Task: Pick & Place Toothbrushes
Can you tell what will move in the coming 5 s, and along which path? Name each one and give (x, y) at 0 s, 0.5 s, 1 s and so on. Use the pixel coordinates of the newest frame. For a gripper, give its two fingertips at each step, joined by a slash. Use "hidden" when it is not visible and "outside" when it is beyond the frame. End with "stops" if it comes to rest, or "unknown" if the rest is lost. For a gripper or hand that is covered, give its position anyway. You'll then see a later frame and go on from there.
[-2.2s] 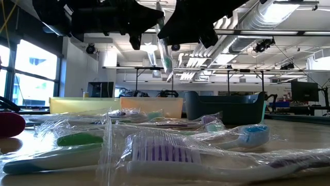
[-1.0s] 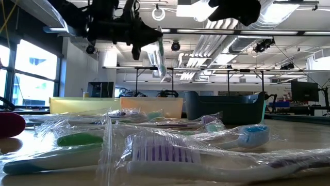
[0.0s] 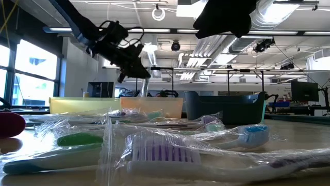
robot's left gripper: (149, 78)/(150, 77) (147, 95)/(148, 94) (147, 99)/(148, 98) (147, 99)/(148, 98) (147, 99)/(148, 98) (145, 100)/(148, 98) (146, 99)/(150, 95) (150, 94)/(154, 90) (150, 78)/(153, 74) (146, 82)/(150, 78) (159, 72)/(161, 69)

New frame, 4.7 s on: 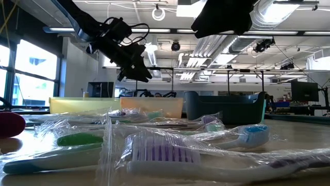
robot's left gripper: (148, 81)/(151, 77) (164, 67)/(165, 63) (165, 51)/(167, 47) (143, 43)/(143, 39) (129, 37)/(128, 33) (119, 32)/(116, 29) (113, 37)/(110, 33) (110, 31)/(107, 26) (110, 31)/(106, 27) (107, 30)/(102, 23) (97, 32)/(90, 24)
robot's right gripper: (193, 30)/(197, 36) (193, 30)/(197, 36) (194, 31)/(197, 36) (198, 15)/(199, 21) outside/(209, 4) outside/(220, 3) (218, 19)/(218, 25) (215, 16)/(215, 23) stops

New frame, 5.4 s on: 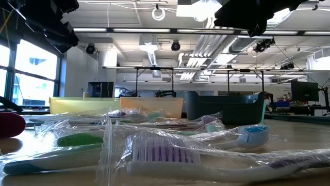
wrapped blue and white toothbrush: (45, 124) (45, 124) (45, 124) (45, 124) (44, 124) (43, 114) (75, 67) (116, 32) (133, 17) (135, 16) (137, 14)
robot's left gripper: (76, 44)/(68, 35) (50, 74)/(40, 67) (37, 110)/(27, 109) (33, 125)/(23, 126) (20, 127)/(18, 127) (24, 110)/(24, 110) (66, 62)/(65, 62) (113, 29)/(113, 29) (133, 16)/(133, 16) stops
robot's right gripper: (215, 16)/(215, 23) (215, 16)/(215, 23) (215, 18)/(216, 25) (215, 19)/(216, 25) (215, 19)/(216, 25) (215, 19)/(216, 25) (216, 18)/(216, 25) (208, 14)/(208, 22) (185, 5)/(186, 13) (163, 3)/(167, 16) outside/(151, 5)

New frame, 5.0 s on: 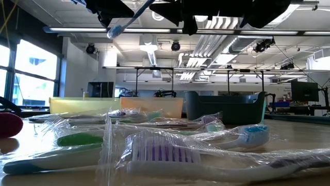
wrapped blue and white toothbrush: (137, 14) (137, 14) (138, 14) (138, 14) (140, 17) (163, 34) (187, 46) (213, 50) (220, 58) (222, 66) (224, 75)
robot's left gripper: (133, 16)/(133, 16) (133, 16)/(133, 16) (133, 16)/(133, 16) (134, 19)/(133, 13) (131, 24)/(130, 18) (126, 33)/(124, 29) stops
robot's right gripper: outside/(151, 5) outside/(149, 0) outside (148, 0)/(148, 2) (148, 5)/(148, 7) (164, 21)/(165, 22) (188, 33)/(189, 34) (215, 39)/(216, 39) (223, 50)/(224, 51) (225, 62)/(226, 63) (221, 71)/(224, 74)

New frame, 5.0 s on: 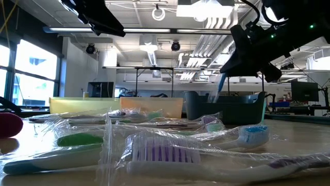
wrapped blue and white toothbrush: (224, 75) (233, 91) (239, 102) stops
robot's left gripper: (124, 35)/(123, 30) (124, 35)/(123, 31) (124, 36)/(123, 31) (124, 36)/(123, 30) (129, 46)/(129, 41) (138, 35)/(137, 30) (137, 35)/(137, 30) (109, 41)/(104, 36) (81, 59)/(75, 57) (78, 64)/(73, 63) (69, 68)/(63, 68)
robot's right gripper: (221, 71)/(224, 74) (221, 69)/(227, 74) (218, 59)/(222, 63) (211, 40)/(212, 46) (210, 42)/(212, 47) (211, 47)/(213, 51) stops

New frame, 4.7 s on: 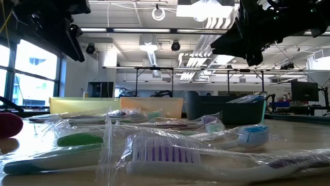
wrapped purple and white toothbrush: (71, 118) (71, 118) (71, 118) (71, 118) (71, 118) (71, 118) (72, 119) (73, 119) (66, 119) (80, 97) (105, 54)
robot's left gripper: (84, 60)/(79, 59) (67, 76)/(62, 76) (72, 79)/(68, 78) (61, 102)/(56, 102) (60, 106)/(55, 106) (60, 106)/(56, 106) (55, 117)/(51, 119) (51, 121)/(47, 122) (40, 123)/(38, 123) (60, 104)/(59, 104) (93, 57)/(92, 56)

